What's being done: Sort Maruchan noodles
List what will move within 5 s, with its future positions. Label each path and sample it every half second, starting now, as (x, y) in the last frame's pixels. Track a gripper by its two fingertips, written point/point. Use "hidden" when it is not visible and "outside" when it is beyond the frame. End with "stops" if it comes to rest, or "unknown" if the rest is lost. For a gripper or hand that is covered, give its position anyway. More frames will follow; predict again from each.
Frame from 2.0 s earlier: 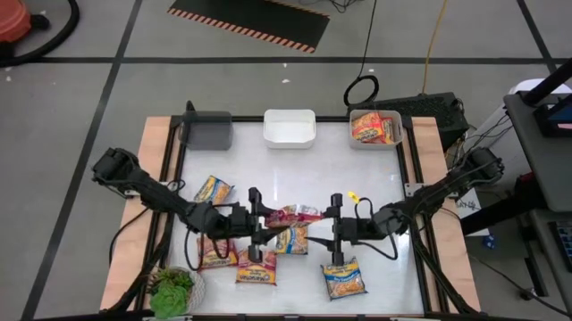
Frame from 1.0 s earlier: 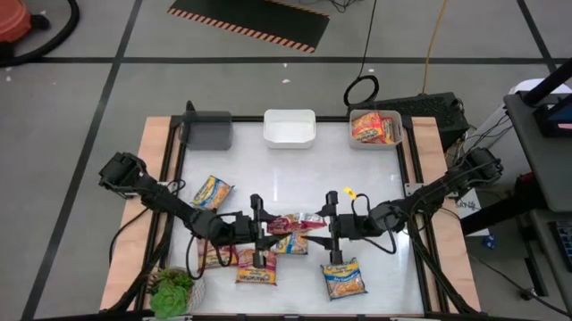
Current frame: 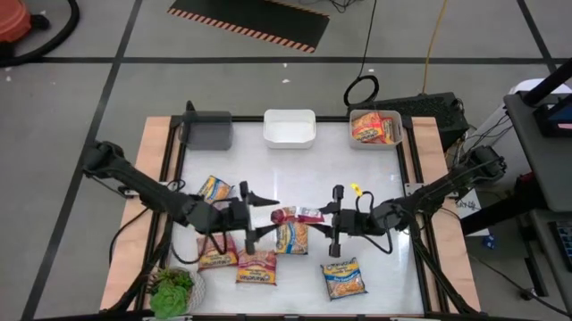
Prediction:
red noodle packet: (298, 216) (296, 218) (289, 226) (287, 220) (288, 220) (289, 218) (290, 217) (292, 225) (293, 229) (290, 223) (286, 223)
robot's left gripper: (279, 202)/(282, 224) (268, 205)/(269, 227) (269, 211)/(269, 233) (278, 201)/(280, 229) (286, 210)/(285, 230) (287, 209)/(287, 218) (287, 208)/(287, 217) (289, 219)/(288, 230) (286, 222)/(284, 234) (285, 215)/(284, 227) (275, 211)/(273, 224)
robot's right gripper: (303, 222)/(304, 215) (306, 223)/(307, 217) (300, 232)/(300, 226) (299, 225)/(300, 220) (299, 226)/(299, 221) (298, 220)/(299, 214) (297, 221)/(298, 214) (310, 235)/(309, 219) (315, 231)/(316, 214) (322, 243)/(323, 224) (321, 246)/(322, 227)

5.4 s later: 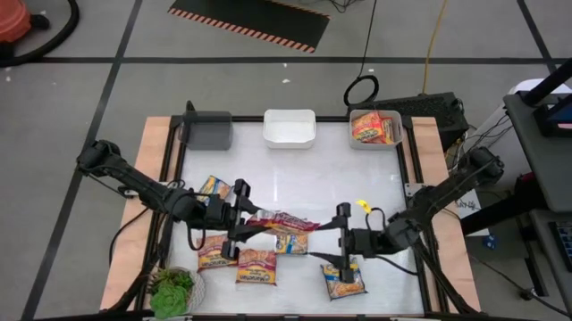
red noodle packet: (282, 223) (281, 230) (278, 236) (286, 231) (285, 231) (284, 203) (285, 166) (292, 129) (301, 119) (308, 113) (308, 115)
robot's left gripper: (273, 213)/(271, 226) (271, 222)/(268, 235) (268, 228)/(266, 241) (277, 223)/(276, 235) (277, 222)/(276, 235) (265, 198)/(268, 226) (228, 170)/(238, 194) (224, 166)/(236, 189) (224, 166)/(236, 189) (224, 162)/(237, 185) (226, 162)/(238, 185)
robot's right gripper: (309, 251)/(309, 230) (301, 242)/(303, 221) (300, 245)/(301, 223) (299, 241)/(300, 224) (298, 237)/(299, 228) (297, 224)/(299, 216) (289, 171)/(293, 165) (296, 133)/(301, 130) (303, 123)/(309, 121) (309, 115)/(314, 114) (307, 119)/(312, 118)

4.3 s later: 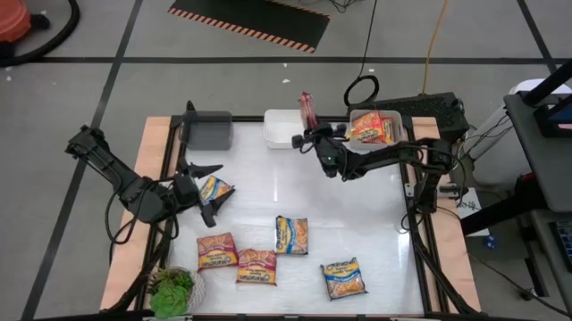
red noodle packet: (307, 112) (308, 114) (308, 116) (309, 118) (310, 120) (311, 122) stops
robot's left gripper: (224, 165)/(236, 189) (226, 162)/(238, 185) (226, 162)/(239, 185) (226, 162)/(239, 185) (226, 162)/(239, 185) (226, 162)/(239, 185) (226, 162)/(239, 185) (229, 175)/(238, 199) (245, 215)/(246, 242) (259, 241)/(262, 268) (244, 263)/(253, 286)
robot's right gripper: (308, 117)/(313, 115) (307, 118)/(313, 117) (307, 120)/(312, 119) (310, 122)/(315, 121) (311, 124)/(316, 122) (311, 124)/(318, 122) (307, 123)/(315, 120) (290, 164)/(295, 157) (286, 211)/(286, 202) (296, 224)/(295, 214) (311, 241)/(310, 230)

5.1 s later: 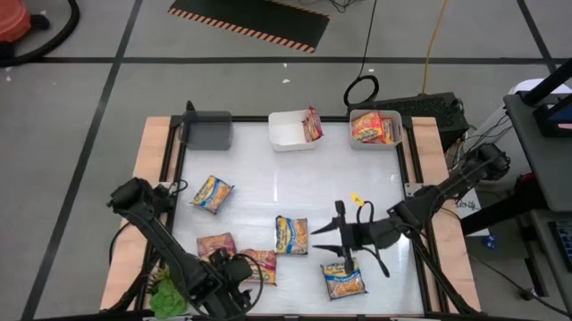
red noodle packet: (256, 267) (256, 267) (256, 267) (256, 267) (256, 267) (261, 268) (272, 245) (283, 221) (284, 225) (285, 228) (286, 232)
robot's left gripper: (241, 268)/(251, 290) (225, 275)/(241, 290) (229, 271)/(245, 286) (233, 274)/(248, 289) (236, 274)/(248, 287) (241, 279)/(244, 284) (249, 271)/(249, 271) (261, 222)/(261, 222) (264, 189)/(264, 189) (269, 200)/(269, 200) (282, 213)/(282, 213)
robot's right gripper: (312, 244)/(311, 233) (323, 268)/(321, 256) (334, 281)/(331, 269) (338, 284)/(335, 273) (338, 285)/(335, 273) (338, 285)/(335, 273) (332, 264)/(331, 252) (322, 233)/(325, 222) (315, 213)/(318, 203) (306, 215)/(309, 205) (289, 229)/(294, 213)

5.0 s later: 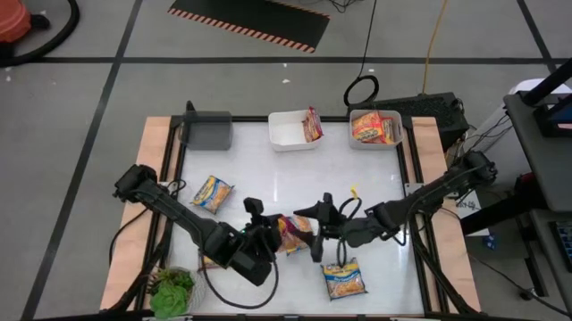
red noodle packet: (286, 232) (286, 230) (286, 229) (286, 227) (287, 229) (280, 216) (285, 171) (287, 134) (290, 117) (297, 113) (300, 115)
robot's left gripper: (282, 213)/(282, 213) (283, 214)/(283, 214) (286, 215)/(286, 215) (286, 213)/(287, 215) (284, 210)/(288, 223) (260, 205)/(268, 222) (236, 193)/(247, 209) (224, 182)/(234, 196) (226, 180)/(236, 194) (227, 180)/(237, 194) (233, 180)/(242, 195)
robot's right gripper: (289, 229)/(294, 213) (287, 233)/(291, 217) (284, 234)/(288, 219) (285, 228)/(287, 220) (286, 228)/(287, 221) (285, 218)/(287, 212) (285, 182)/(289, 176) (288, 147)/(294, 142) (293, 127)/(300, 124) (298, 123)/(305, 121) (299, 124)/(305, 123)

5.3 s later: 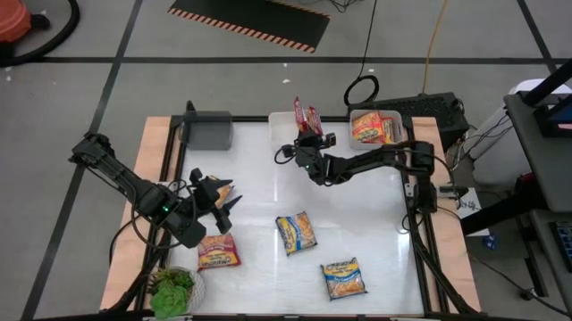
robot's right gripper: (301, 127)/(307, 126) (302, 126)/(308, 124) (303, 125)/(310, 124) (302, 125)/(310, 123) (299, 127)/(308, 124) (297, 130)/(302, 128) (301, 123)/(307, 122) (308, 123)/(314, 122) (306, 122)/(315, 121) (303, 126)/(313, 122) (295, 114)/(304, 111)

